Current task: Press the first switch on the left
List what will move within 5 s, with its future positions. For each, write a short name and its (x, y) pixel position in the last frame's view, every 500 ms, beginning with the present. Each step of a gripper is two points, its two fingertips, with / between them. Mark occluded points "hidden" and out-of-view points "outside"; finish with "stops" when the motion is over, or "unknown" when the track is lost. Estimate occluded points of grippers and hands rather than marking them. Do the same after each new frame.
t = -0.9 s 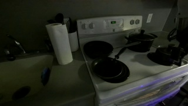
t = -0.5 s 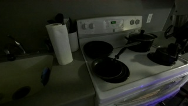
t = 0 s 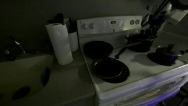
gripper: (154, 36)/(147, 42) (129, 31)/(124, 36) (121, 30)/(115, 35) (115, 29)/(109, 34) (101, 27)/(95, 30) (91, 21)/(87, 22) (86, 22)/(86, 22) (84, 23)/(84, 23) (82, 24)/(82, 24) (81, 24)/(81, 24) (80, 22)/(80, 22)

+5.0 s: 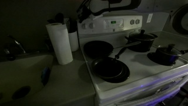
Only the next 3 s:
gripper: (80, 22)/(80, 22) (82, 19)/(82, 19) (84, 19)/(83, 19) (81, 18)/(81, 18) (93, 21)/(93, 21) (105, 19)/(104, 19) (112, 17)/(108, 19)

